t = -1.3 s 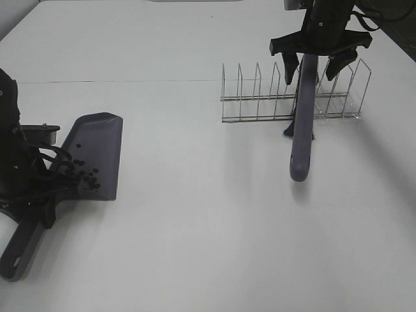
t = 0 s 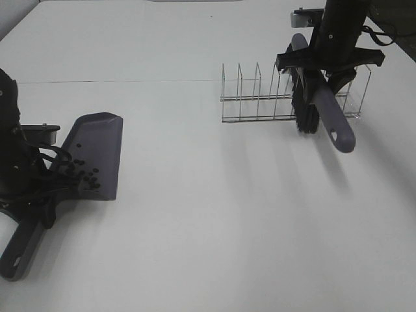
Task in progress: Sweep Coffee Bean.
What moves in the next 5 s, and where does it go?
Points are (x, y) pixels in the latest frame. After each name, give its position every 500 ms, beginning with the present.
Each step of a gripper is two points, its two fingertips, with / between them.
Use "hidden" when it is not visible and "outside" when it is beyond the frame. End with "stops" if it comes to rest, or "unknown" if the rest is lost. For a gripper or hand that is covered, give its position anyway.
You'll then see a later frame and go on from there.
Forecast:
gray dustpan: (74, 181) (75, 181) (77, 181) (77, 181) (85, 158) (96, 136) (103, 140) (110, 144) stops
dark coffee beans: (79, 174) (81, 174) (82, 174) (83, 174) (91, 151) (102, 130) (108, 136) (113, 140) stops
left gripper: (22, 222)/(49, 227) (23, 223)/(50, 227) (25, 223)/(52, 227) (25, 223)/(52, 228) (35, 197)/(61, 201) (48, 172)/(77, 175) (54, 175)/(93, 176) (59, 177)/(108, 176) (29, 137)/(78, 136) (0, 99)/(47, 98) outside
right gripper: (309, 101)/(332, 96) (311, 100)/(333, 94) (312, 100)/(335, 92) (300, 83)/(335, 79) (300, 43)/(345, 43) (313, 25)/(363, 26) (324, 53)/(376, 53) (335, 79)/(389, 79) (353, 87)/(402, 87) (374, 101)/(415, 101) (411, 159)/(415, 159)

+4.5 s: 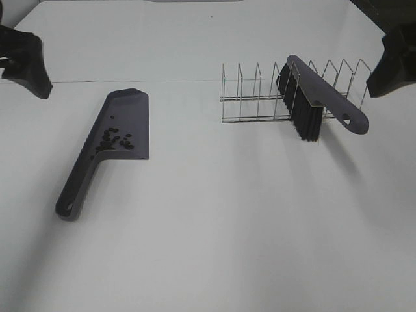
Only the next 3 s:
right gripper: (371, 96)/(415, 96) (411, 159)/(415, 159) outside outside outside outside outside

